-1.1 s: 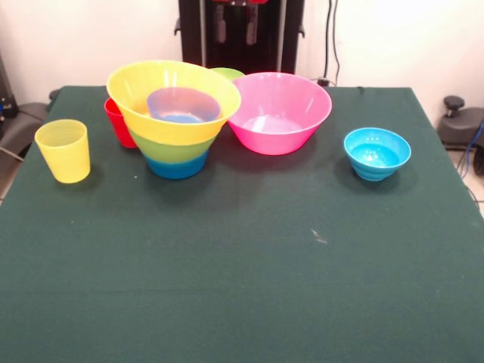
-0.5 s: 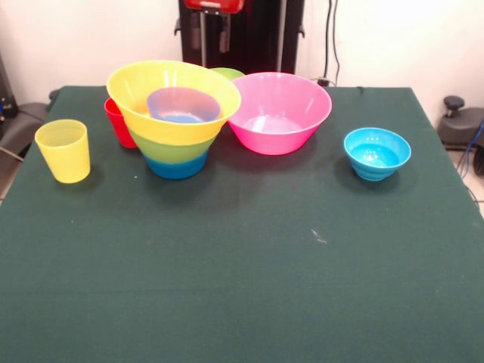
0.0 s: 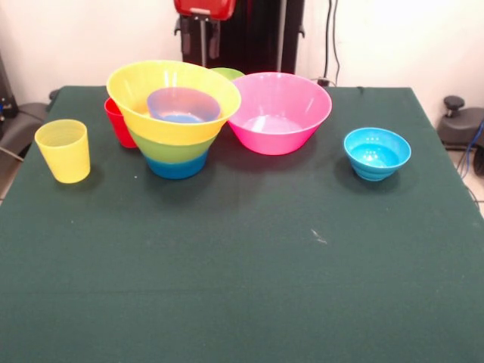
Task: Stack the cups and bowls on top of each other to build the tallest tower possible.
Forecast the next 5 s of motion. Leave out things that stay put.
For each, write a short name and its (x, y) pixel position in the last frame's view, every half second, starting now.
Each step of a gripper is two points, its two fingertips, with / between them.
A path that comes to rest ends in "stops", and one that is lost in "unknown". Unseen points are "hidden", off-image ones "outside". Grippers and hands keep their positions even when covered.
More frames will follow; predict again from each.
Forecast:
gripper: (214, 57)/(193, 54) (202, 71)/(182, 68) (199, 80)/(179, 77) (197, 84)/(177, 81) (192, 97)/(172, 93) (195, 113)/(175, 110) (202, 115)/(182, 114) stops

